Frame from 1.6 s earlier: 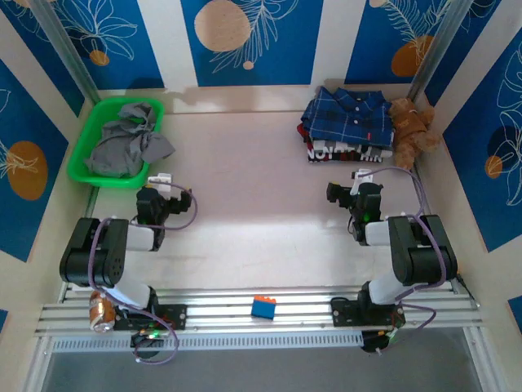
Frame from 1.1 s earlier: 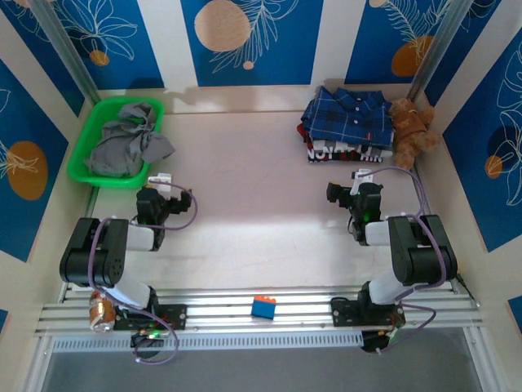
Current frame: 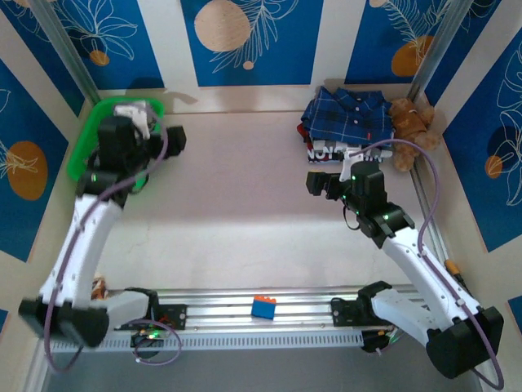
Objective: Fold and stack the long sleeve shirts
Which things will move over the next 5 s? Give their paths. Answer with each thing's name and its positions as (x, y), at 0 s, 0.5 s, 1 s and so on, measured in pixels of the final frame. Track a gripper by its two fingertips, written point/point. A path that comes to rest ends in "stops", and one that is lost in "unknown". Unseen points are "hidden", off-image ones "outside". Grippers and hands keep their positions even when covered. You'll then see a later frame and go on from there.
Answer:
gray long sleeve shirt: (127, 144) (127, 144) (127, 144) (127, 144) (134, 131) (166, 124) (223, 153) (281, 181) (281, 181) (281, 181) (277, 179)
robot's left gripper: (146, 135)/(179, 131) (121, 132)/(147, 120) (132, 127)/(154, 112) (142, 134)/(154, 127) (144, 99)/(145, 98) outside (252, 47)/(253, 47) (205, 133)/(232, 127) (233, 228)/(256, 222) (243, 233)/(255, 228) (251, 223)/(251, 222)
robot's right gripper: (313, 173)/(343, 172) (274, 178)/(302, 172) (264, 188)/(291, 182) (261, 192)/(289, 184) (264, 188)/(293, 180) (277, 185)/(306, 182) (311, 178)/(339, 186) (306, 221)/(334, 224) (300, 257)/(328, 255) (304, 252)/(324, 252) (308, 250)/(316, 250)

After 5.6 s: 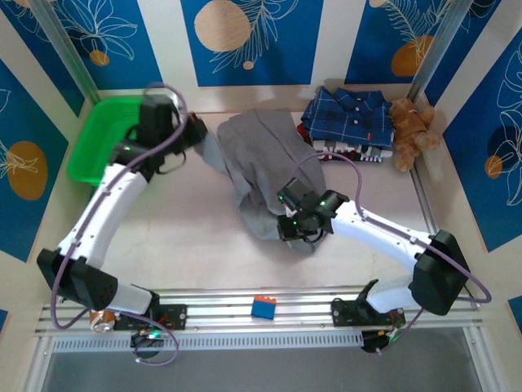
gray long sleeve shirt: (266, 171) (212, 152) (175, 153) (139, 154) (183, 169) (254, 194) (263, 203) (263, 203) (263, 204) (264, 212) (265, 216)
robot's left gripper: (204, 128)/(205, 128) (119, 6)/(119, 5) outside outside outside (268, 115)/(292, 112) (167, 177)/(190, 168) (178, 216)/(193, 210) (175, 221)/(177, 220) (173, 231)/(175, 230) (176, 189)/(196, 178)
robot's right gripper: (283, 233)/(286, 233) (227, 208)/(228, 208) (179, 175)/(180, 175) (130, 171)/(130, 171) (236, 180)/(236, 180) (329, 182)/(346, 200) (285, 231)/(308, 234) (233, 257)/(253, 247) (250, 246)/(252, 245) (277, 257)/(279, 256) (278, 228)/(296, 226)

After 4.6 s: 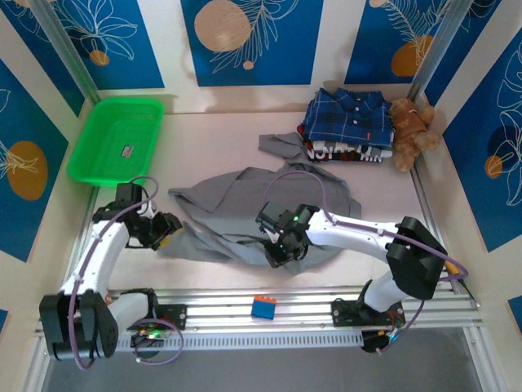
gray long sleeve shirt: (265, 215) (265, 216) (265, 216) (263, 216) (262, 215) (262, 215) (260, 214) (260, 214) (251, 206) stops
robot's left gripper: (169, 239)/(180, 229) (199, 193)/(216, 184) (212, 208)/(226, 194) (207, 217)/(222, 202) (210, 199)/(218, 189) (208, 210)/(215, 203) (207, 194)/(209, 192) (207, 203)/(208, 203) (198, 133)/(198, 133) (200, 128)/(205, 118) (172, 155)/(190, 139)
robot's right gripper: (275, 261)/(282, 257) (280, 217)/(297, 216) (279, 219)/(292, 220) (277, 216)/(289, 217) (276, 215)/(286, 216) (276, 215)/(286, 216) (274, 216)/(284, 216) (274, 216)/(284, 216) (273, 217)/(283, 217) (275, 213)/(292, 212) (280, 242)/(300, 235)

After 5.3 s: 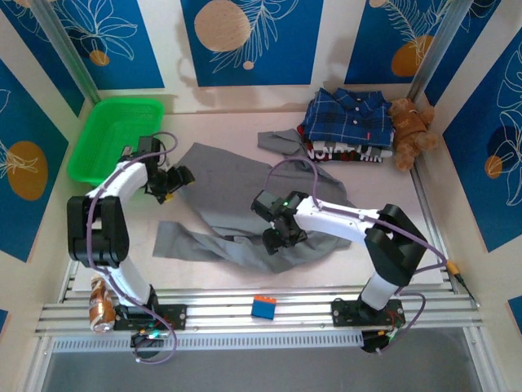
gray long sleeve shirt: (254, 207) (254, 207) (251, 204) (248, 202) (247, 201) (246, 201) (246, 201) (247, 201) (244, 201) (240, 202) (237, 200)
robot's left gripper: (174, 195)/(191, 183) (180, 195)/(190, 187) (180, 179)/(183, 178) (176, 152)/(179, 152) (203, 148)/(225, 146) (155, 178)/(173, 166) (183, 191)/(193, 182) (193, 187)/(195, 185) (157, 210)/(159, 209) (138, 227)/(161, 217) (183, 203)/(199, 197)
robot's right gripper: (275, 247)/(294, 239) (274, 256)/(291, 247) (284, 253)/(288, 251) (298, 238)/(299, 237) (293, 220)/(297, 219) (291, 221)/(296, 220) (291, 223)/(296, 222) (297, 222)/(305, 221) (304, 215)/(313, 216) (302, 206)/(316, 208) (295, 201)/(308, 204)

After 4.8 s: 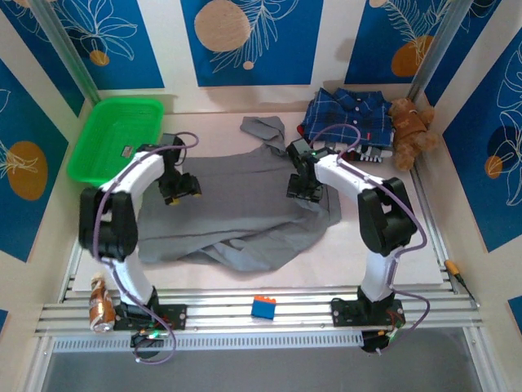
gray long sleeve shirt: (238, 202) (237, 195) (237, 180) (237, 180) (237, 180) (237, 183) (238, 188) (239, 191) (240, 195) stops
robot's left gripper: (178, 201)/(195, 195) (184, 187)/(199, 182) (184, 157)/(205, 147) (148, 189)/(172, 172) (143, 221)/(164, 201) (146, 221)/(166, 201) (145, 225)/(166, 206) (138, 220)/(159, 203) (135, 209)/(156, 190) (144, 235)/(163, 214) (144, 249)/(159, 226)
robot's right gripper: (295, 196)/(309, 199) (293, 188)/(305, 193) (271, 166)/(288, 171) (229, 245)/(244, 233) (224, 240)/(234, 229) (253, 235)/(253, 235) (284, 263)/(284, 263) (307, 279)/(307, 279) (308, 257)/(331, 255) (317, 252)/(332, 259) (293, 266)/(302, 269)

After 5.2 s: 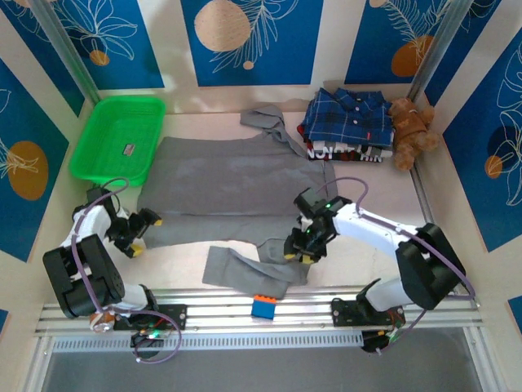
gray long sleeve shirt: (240, 196) (240, 196) (240, 189) stops
robot's left gripper: (143, 248)/(159, 225) (159, 220)/(177, 204) (172, 208)/(188, 195) (172, 188)/(190, 173) (157, 174)/(177, 156) (149, 201)/(170, 183) (145, 208)/(166, 189) (137, 218)/(159, 198) (145, 240)/(163, 222) (151, 236)/(163, 223) (151, 237)/(155, 233)
robot's right gripper: (288, 256)/(300, 260) (310, 225)/(317, 228) (309, 202)/(315, 204) (298, 176)/(312, 180) (310, 193)/(326, 199) (303, 231)/(313, 236) (303, 235)/(311, 240) (311, 239)/(311, 239) (313, 233)/(313, 234) (312, 237)/(312, 237) (311, 239)/(311, 239)

